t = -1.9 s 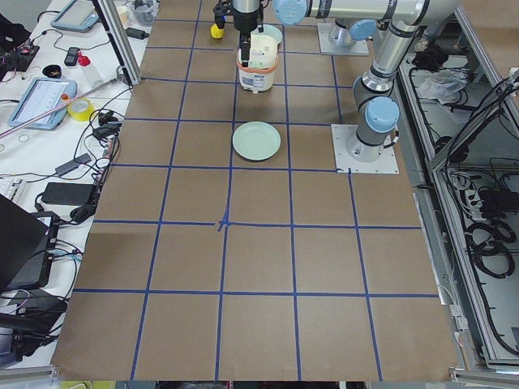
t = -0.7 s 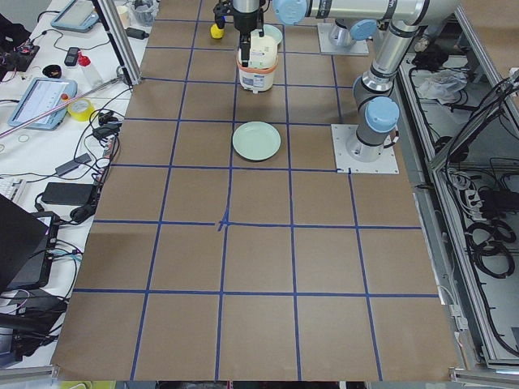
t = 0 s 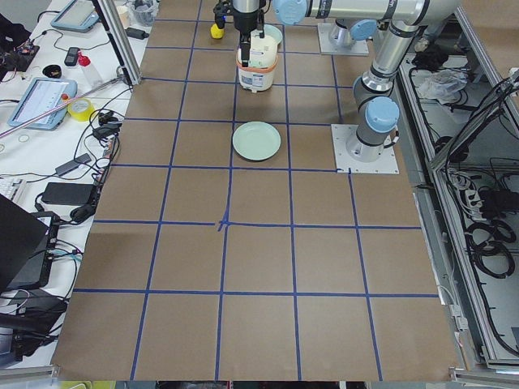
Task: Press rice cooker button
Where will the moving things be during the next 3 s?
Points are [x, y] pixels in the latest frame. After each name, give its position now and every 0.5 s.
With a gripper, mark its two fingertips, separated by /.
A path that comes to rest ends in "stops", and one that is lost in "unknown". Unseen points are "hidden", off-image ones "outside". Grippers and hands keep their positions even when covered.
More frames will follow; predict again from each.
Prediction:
right gripper: [262, 38]/[262, 36] [261, 29]/[261, 27] [260, 20]/[260, 19] outside outside outside outside

